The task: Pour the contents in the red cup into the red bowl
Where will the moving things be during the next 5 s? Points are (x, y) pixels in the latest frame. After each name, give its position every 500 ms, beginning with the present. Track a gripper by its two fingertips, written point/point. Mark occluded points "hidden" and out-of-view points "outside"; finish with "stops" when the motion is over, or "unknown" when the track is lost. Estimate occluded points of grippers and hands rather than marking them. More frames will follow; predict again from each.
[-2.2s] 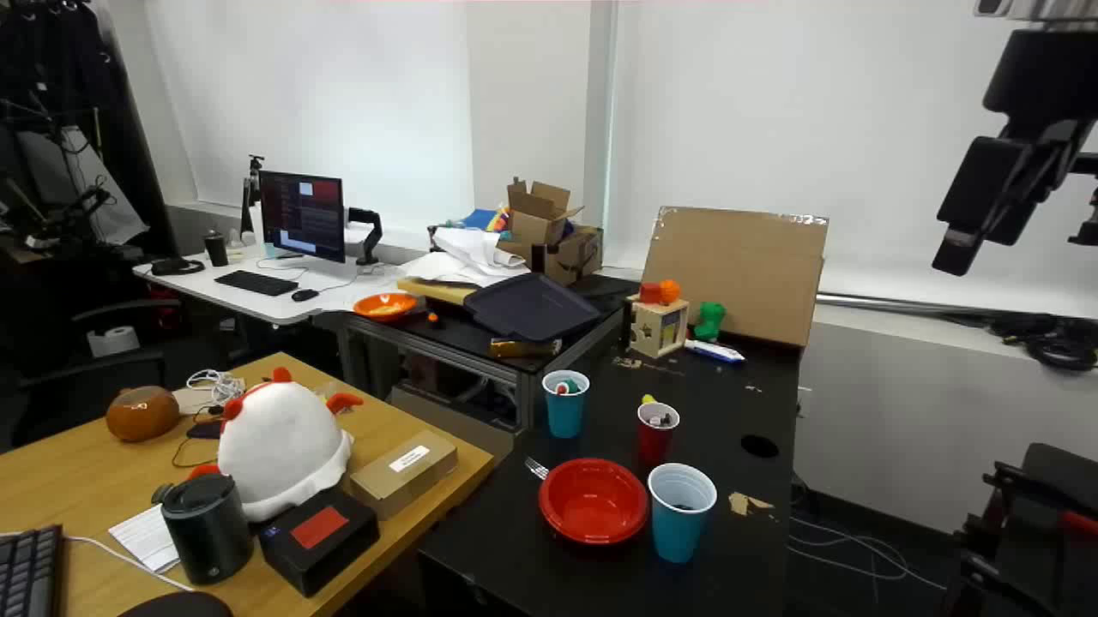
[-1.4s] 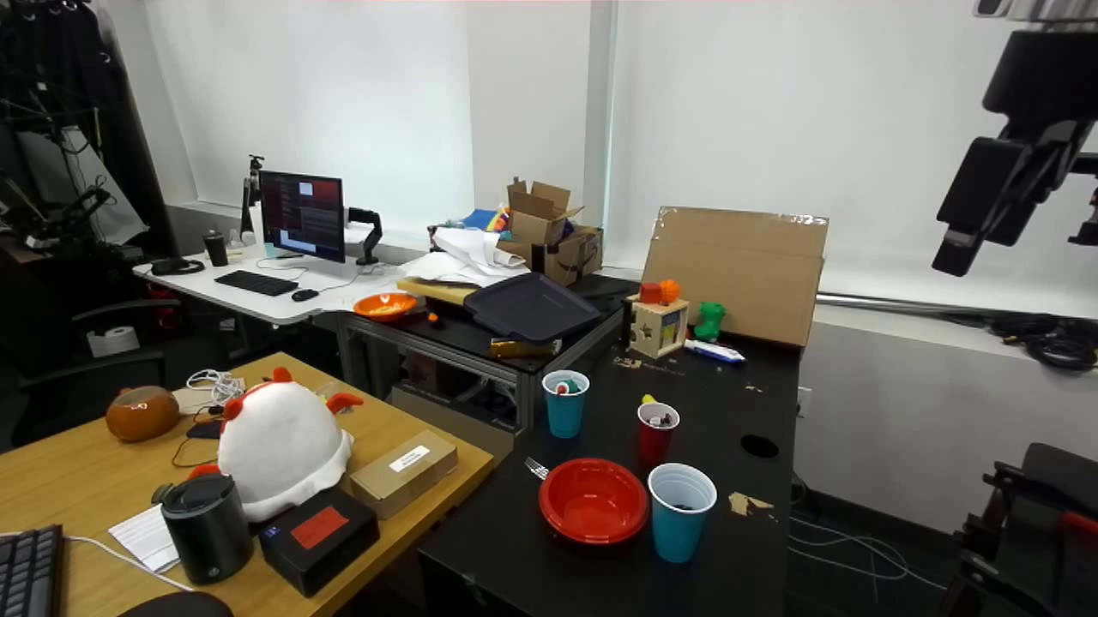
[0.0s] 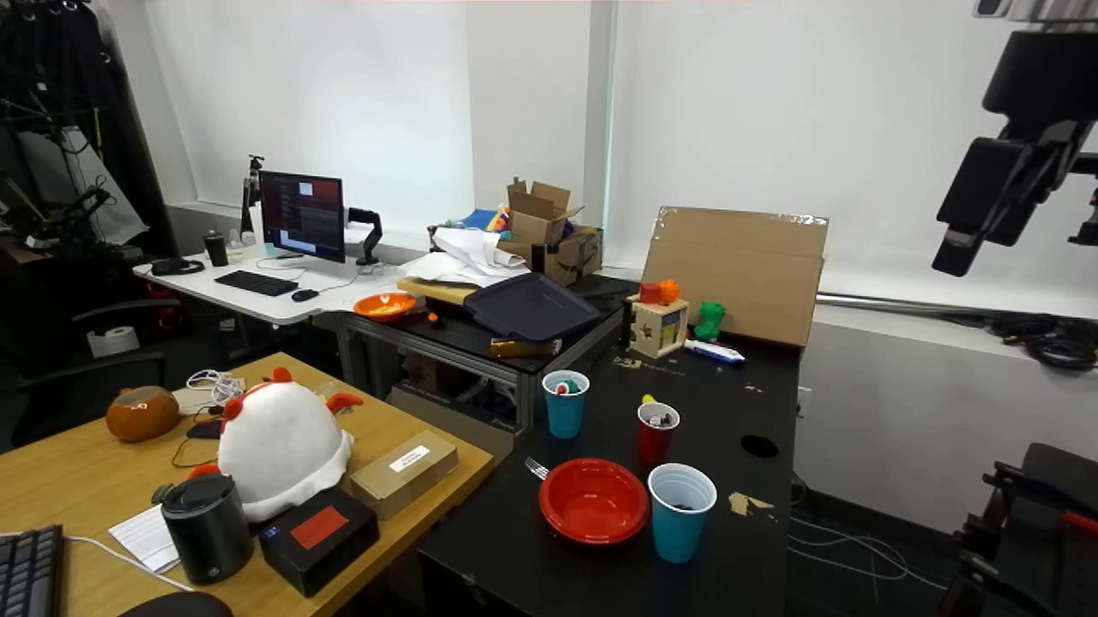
gripper: (989, 242)/(945, 268) (989, 242)/(945, 268) (980, 237)/(935, 263) (865, 215)/(818, 236) (771, 230)/(728, 251) (738, 290)/(693, 305) (733, 329)/(688, 342) (737, 361)/(695, 378) (732, 378)/(690, 394) (719, 373)/(676, 384) (720, 400)/(675, 407)

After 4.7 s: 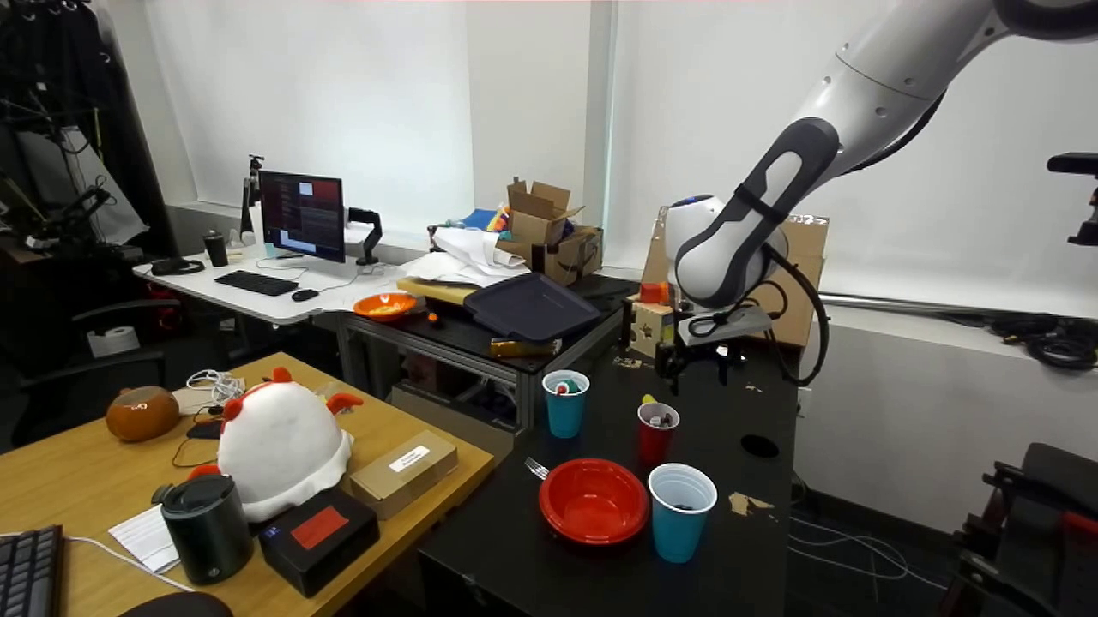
gripper: (721, 384)/(677, 393) (721, 407)/(676, 414) (724, 408)/(680, 414) (713, 403)/(669, 408) (698, 395)/(657, 401) (674, 385)/(641, 396) (684, 374)/(660, 392) (671, 376)/(652, 395) (670, 381)/(654, 399) (664, 383)/(648, 401) (656, 390)/(638, 406)

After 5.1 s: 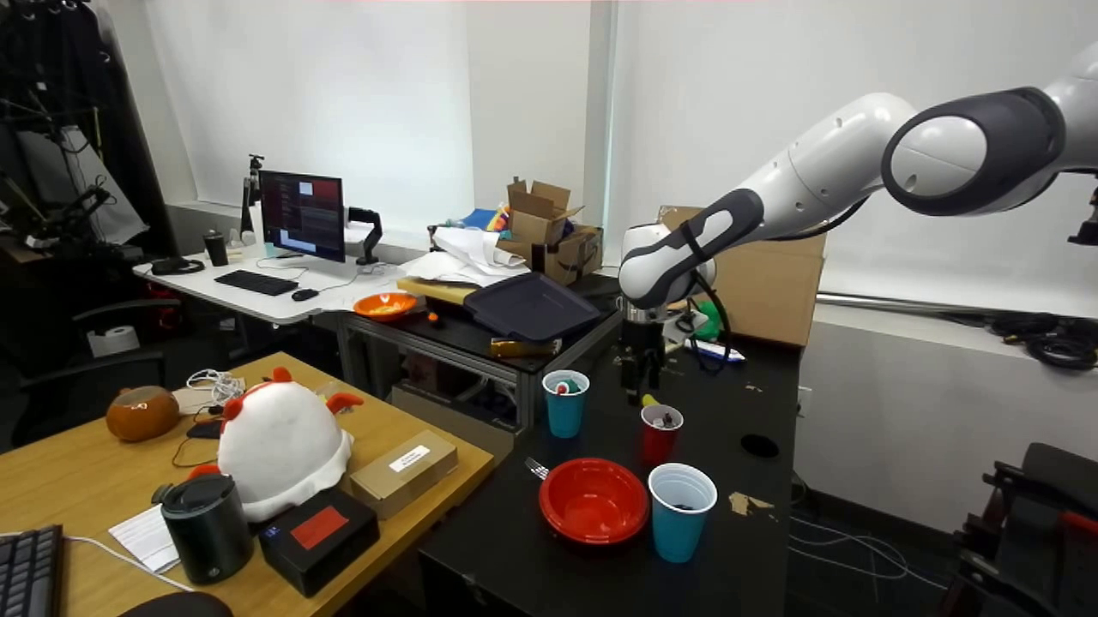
red plastic cup: (661, 435) (661, 435) (661, 435) (661, 435) (661, 435) (661, 435) (660, 435) (658, 435) (656, 434) (652, 431) (643, 421)
foil-wrapped candies: (662, 425) (664, 425) (664, 425) (664, 425) (664, 425) (664, 425) (662, 426) (659, 426) (658, 425) (654, 422) (644, 411)
gripper: (654, 389)/(636, 405) (652, 389)/(637, 402) (657, 391)/(646, 403) (667, 396)/(659, 406) (664, 395)/(657, 406) (671, 399)/(664, 411) (671, 408)/(664, 422) (662, 404)/(653, 419) (658, 397)/(649, 411) (656, 404)/(650, 413) (651, 409)/(650, 410)

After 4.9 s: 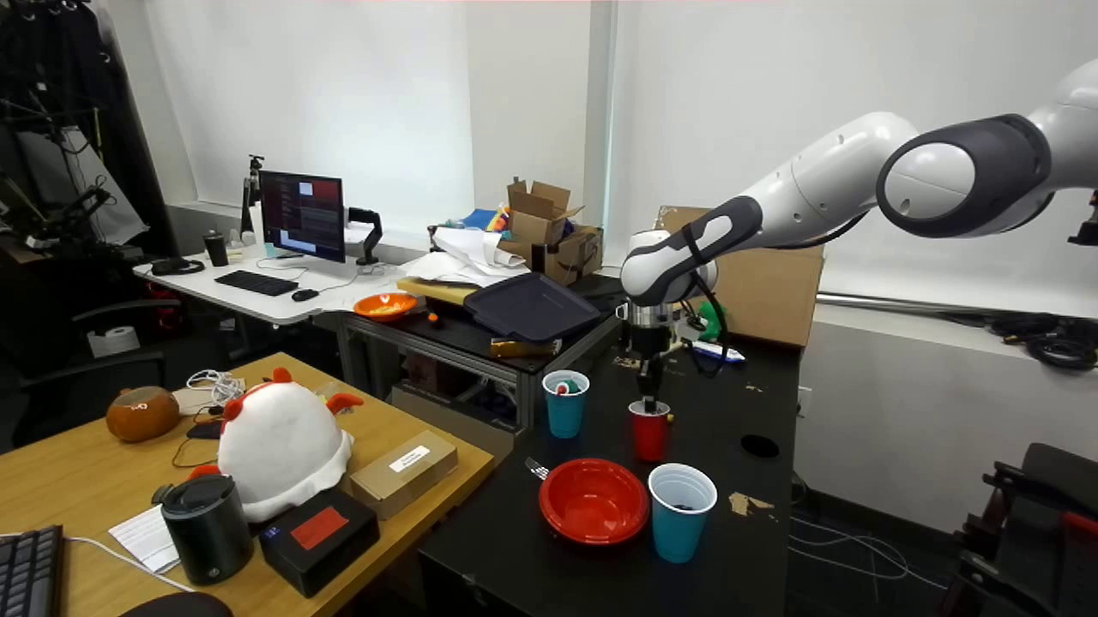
red plastic cup: (648, 428) (628, 399) (615, 374) (612, 366) (617, 366) (624, 393) (634, 417) (641, 423) (633, 423) hidden hidden
foil-wrapped candies: (650, 418) (628, 390) (615, 367) (612, 360) (616, 360) (621, 389) (630, 416) (635, 428) (627, 431) hidden hidden
gripper: (653, 409)/(652, 411) (637, 390)/(636, 391) (620, 351)/(619, 352) (616, 346)/(616, 347) (622, 345)/(622, 346) (628, 372)/(627, 373) (632, 393)/(632, 395) (645, 405)/(645, 407) (628, 405)/(628, 407) (611, 401)/(611, 403) (598, 408)/(598, 410)

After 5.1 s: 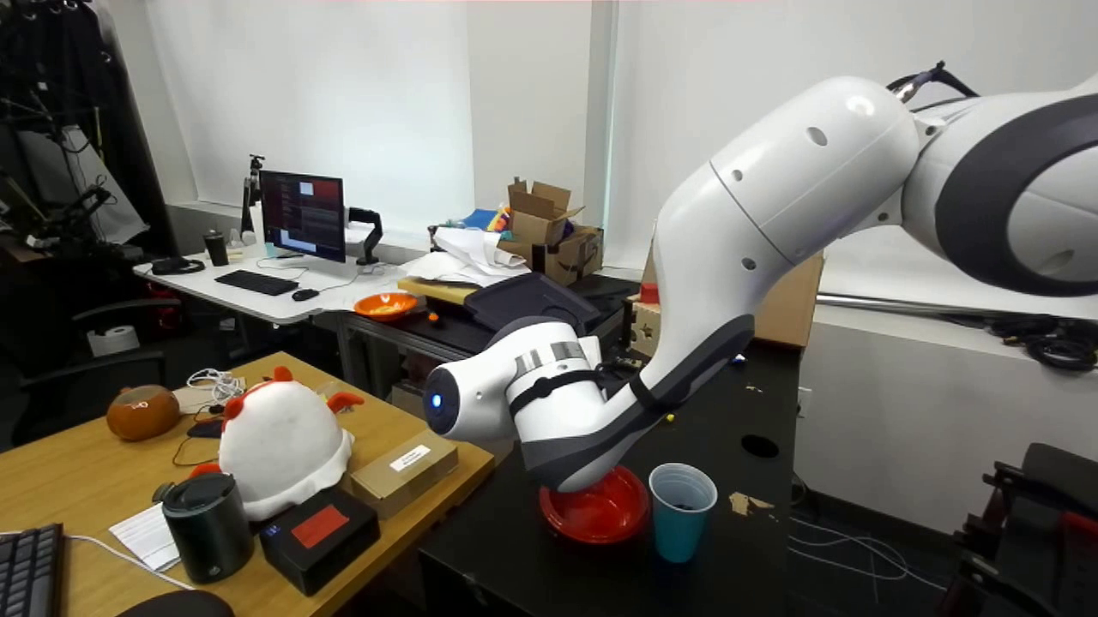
red plastic cup: hidden (611, 422) (614, 425) (617, 421) (617, 420) (617, 419) (616, 418) (611, 411) (605, 400) (600, 394) (596, 389)
gripper: (597, 408)/(597, 410) (598, 405)/(598, 408) (601, 405)/(601, 407) (602, 405)/(603, 407) (604, 405)/(605, 407) (602, 407)/(603, 409) (601, 411)/(603, 413) (598, 403)/(599, 405) (590, 392)/(591, 394) stops

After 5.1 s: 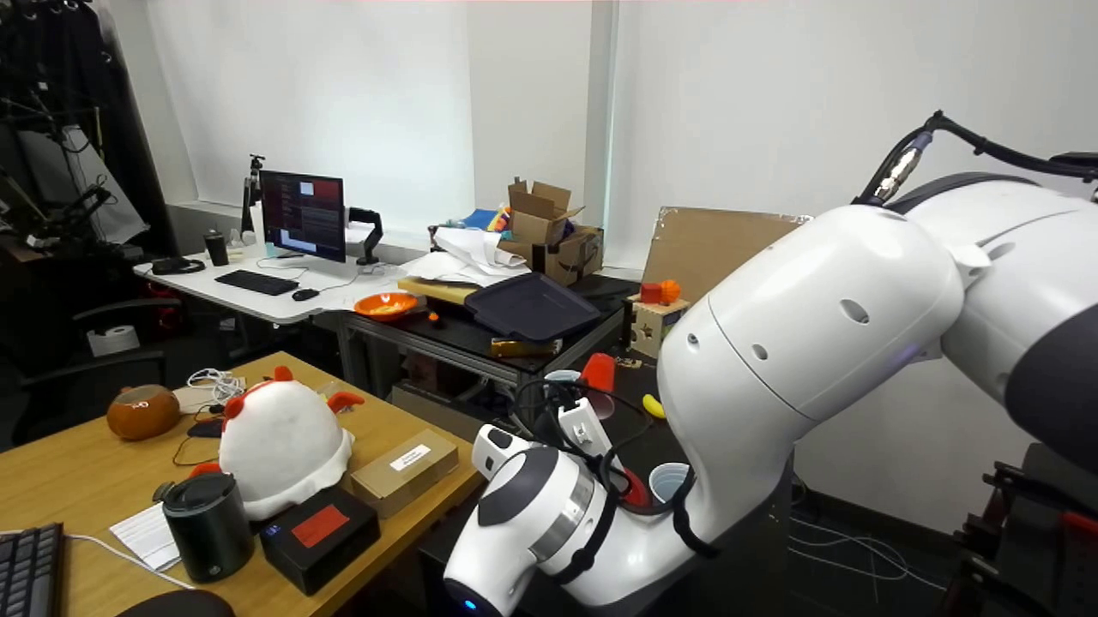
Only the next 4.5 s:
red plastic cup: (595, 387) (582, 366) (588, 350) (598, 276) (620, 270) (642, 269) (654, 280) (649, 314) (647, 344) (648, 370)
gripper: (582, 383)/(583, 385) (568, 367)/(569, 368) (578, 349)/(579, 350) (583, 266)/(583, 268) (616, 227)/(616, 230) (653, 228)/(652, 230) (662, 263)/(660, 264) (664, 299)/(662, 299) (666, 334)/(664, 334) (670, 363)/(669, 363)

